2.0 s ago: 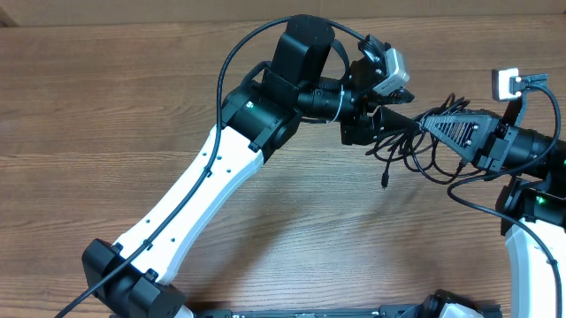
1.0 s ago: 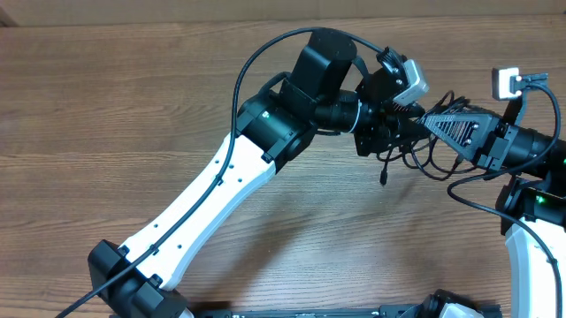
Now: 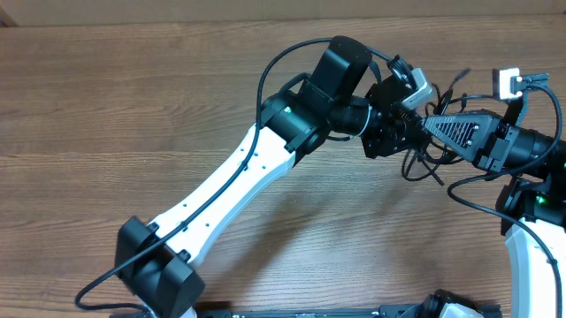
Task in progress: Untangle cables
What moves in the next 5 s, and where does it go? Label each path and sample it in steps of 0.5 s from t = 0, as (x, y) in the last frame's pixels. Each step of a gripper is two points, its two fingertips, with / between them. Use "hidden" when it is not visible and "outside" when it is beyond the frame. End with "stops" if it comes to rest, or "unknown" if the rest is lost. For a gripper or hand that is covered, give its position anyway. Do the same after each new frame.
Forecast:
short black cable: (437, 133) (412, 138) (390, 122) (377, 105) (382, 93) (389, 84) (408, 115) (426, 146) (423, 132) (415, 111) (410, 115)
black cable with silver plug: (432, 141) (405, 144) (382, 128) (368, 109) (374, 94) (380, 82) (401, 117) (423, 152) (422, 141) (419, 121) (416, 124)
looped black cable: (433, 143) (407, 145) (385, 129) (372, 111) (377, 98) (383, 87) (404, 121) (424, 154) (424, 143) (420, 125) (417, 128)
robot's left gripper: (422, 125)/(428, 139) (391, 127)/(391, 127) (323, 106)/(323, 106) (300, 90)/(301, 91) (279, 83)/(279, 83) (371, 53)/(371, 54) (451, 107)/(451, 107) (476, 107)/(476, 108) (417, 81)/(417, 81) (352, 30)/(352, 30) (323, 36)/(323, 36)
robot's right gripper: (425, 121)/(425, 121) (426, 123)/(426, 123) (426, 123)/(426, 123) (439, 119)/(439, 119) (485, 109)/(481, 110) (465, 107)/(454, 111) (454, 102)/(442, 110) (426, 110)/(425, 110) (438, 104)/(437, 104) (465, 103)/(464, 103) (468, 102)/(467, 104)

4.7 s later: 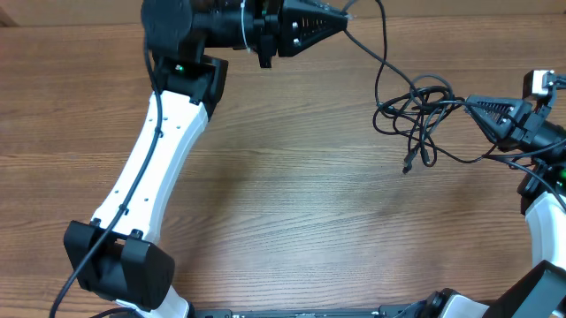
short black cable: (413, 104) (408, 120) (371, 113) (367, 105) (360, 100) (341, 104) (321, 107) (306, 119) (311, 146) (314, 116) (316, 126)
black cable with silver plug: (417, 115) (415, 129) (371, 126) (366, 115) (359, 107) (340, 111) (321, 115) (308, 128) (316, 157) (316, 129) (315, 135)
looped black cable: (419, 119) (417, 133) (372, 129) (368, 118) (361, 109) (342, 113) (324, 117) (310, 129) (318, 159) (317, 131) (317, 137)
robot's left gripper: (341, 21)/(341, 21) (329, 48)/(329, 48) (357, 18)/(357, 18) outside (350, 19)/(350, 19) outside (287, 7)/(287, 7) (251, 40)/(251, 40) (263, 72)/(263, 72) (279, 34)/(279, 34) (309, 81)/(309, 81)
robot's right gripper: (466, 103)/(466, 103) (472, 98)/(460, 108) (420, 101)/(406, 119) (415, 105)/(400, 127) (424, 102)/(411, 124) (413, 110)/(400, 129) (379, 122)/(369, 138) (355, 134)/(347, 148) (355, 134)/(347, 145) (346, 134)/(341, 162) (358, 103)/(356, 118)

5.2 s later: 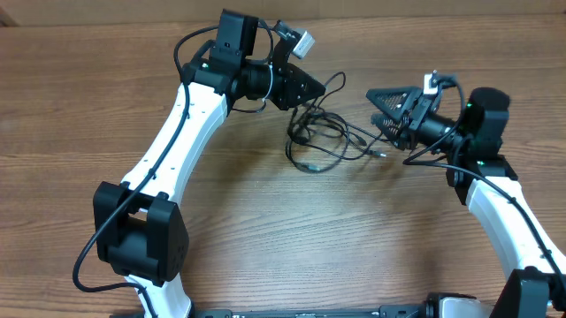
short black cable: (325, 134) (364, 119) (361, 128) (378, 146) (389, 157) (389, 157) (391, 156) (393, 139) (386, 155) (388, 150) (381, 148)
black cable with silver plug: (322, 140) (361, 126) (356, 133) (373, 151) (384, 163) (384, 163) (386, 163) (386, 148) (380, 155) (382, 153) (375, 155)
looped black cable: (325, 141) (363, 131) (359, 139) (375, 156) (386, 167) (386, 167) (388, 167) (388, 153) (382, 161) (385, 159) (377, 159)
robot's left gripper: (325, 91)/(325, 91) (380, 66)/(380, 66) (381, 56)/(385, 61) (345, 71)/(369, 75) (375, 105)/(387, 114) (384, 113)/(394, 120) (397, 118)/(397, 118) (404, 94)/(404, 94) (410, 101)/(410, 101) (361, 103)/(371, 101) (369, 98)/(377, 97)
robot's right gripper: (368, 98)/(372, 118) (351, 126)/(360, 130) (351, 129)/(351, 129) (394, 119)/(394, 119) (400, 120)/(400, 120) (400, 119)/(400, 119) (400, 119)/(400, 119) (401, 119)/(401, 119) (402, 112)/(402, 112) (402, 116)/(402, 116) (382, 121)/(382, 121)

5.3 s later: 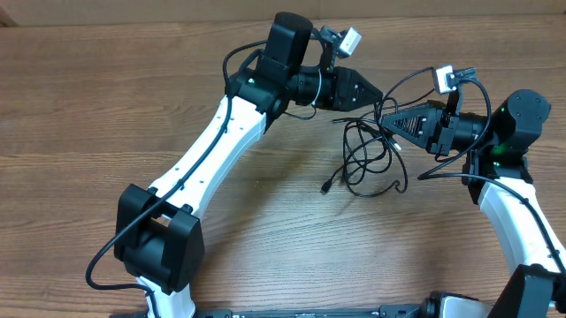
short black cable: (375, 148) (378, 149) (388, 147) (395, 146) (391, 148) (390, 149) (391, 148) (385, 144) (393, 123) (381, 119) (378, 129)
black cable with silver plug: (368, 157) (367, 159) (376, 163) (383, 167) (381, 171) (380, 172) (380, 172) (368, 165) (381, 143) (377, 149) (375, 164)
looped black cable: (371, 162) (371, 163) (380, 168) (386, 172) (383, 175) (383, 176) (383, 176) (371, 169) (386, 148) (382, 157) (377, 173)
robot's left gripper: (376, 98)/(382, 98) (383, 103)/(383, 103) (377, 109)/(387, 107) (382, 111)/(390, 111) (394, 116)/(394, 116) (401, 122)/(401, 122) (404, 109)/(404, 109) (412, 94)/(412, 94) (420, 77)/(420, 77) (400, 77)/(400, 77) (416, 90)/(416, 90)
robot's right gripper: (382, 120)/(382, 120) (390, 117)/(390, 117) (397, 113)/(397, 113) (402, 112)/(402, 112) (402, 112)/(402, 112) (403, 113)/(403, 113) (403, 115)/(402, 112) (401, 112)/(401, 112) (397, 122)/(397, 122) (397, 116)/(397, 120) (401, 107)/(401, 111)

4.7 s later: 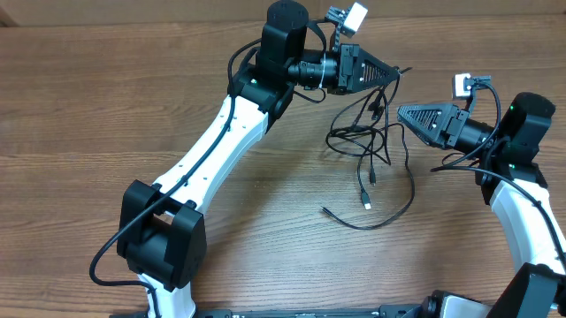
short black cable: (371, 122) (383, 134) (378, 142) (382, 143) (391, 141) (395, 140) (401, 141) (411, 144) (421, 147) (405, 129) (371, 97)
black cable with silver plug: (371, 159) (377, 168) (374, 169) (378, 169) (383, 168) (385, 168) (392, 166) (405, 162) (418, 159) (414, 154) (400, 150)
looped black cable: (375, 168) (378, 176) (376, 176) (378, 176) (382, 176) (384, 176) (394, 174) (410, 172) (427, 169) (422, 165) (404, 160)
robot's left gripper: (395, 75)/(395, 75) (446, 111)/(446, 111) (419, 68)/(419, 68) (328, 73)/(336, 68) (332, 117)/(353, 128) (353, 125)/(368, 164) (364, 141)/(367, 150) (374, 131)/(374, 131) (422, 137)/(422, 138) (432, 146)/(432, 146) (401, 83)/(401, 83)
robot's right gripper: (400, 112)/(399, 114) (401, 109)/(402, 112) (398, 125)/(398, 125) (424, 125)/(424, 128) (427, 122)/(431, 151) (428, 121)/(434, 153) (429, 125)/(433, 149) (423, 129)/(428, 150) (406, 131)/(414, 151) (409, 138)/(422, 160) (423, 152)/(440, 176)

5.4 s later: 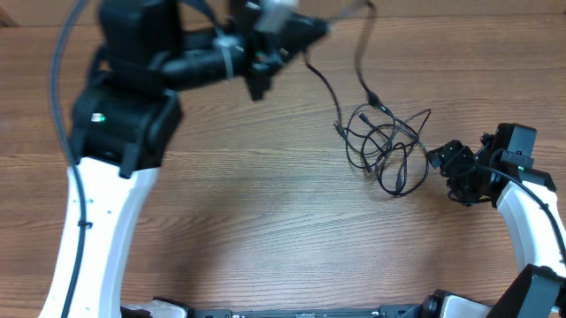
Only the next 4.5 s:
short black cable: (345, 71) (260, 77) (172, 61) (100, 73) (65, 103) (81, 109) (90, 113) stops
black cable with silver plug: (389, 146) (364, 143) (333, 141) stops
looped black cable: (389, 155) (362, 157) (341, 157) stops
robot's left gripper: (315, 24)/(316, 25) outside outside outside outside outside/(15, 110) (81, 85)/(121, 67) (242, 58)/(277, 73) (292, 91)/(312, 117) (298, 104)/(311, 122)
robot's right gripper: (428, 156)/(447, 181) (421, 155)/(447, 183) (419, 155)/(445, 182) (418, 159)/(444, 186) stops

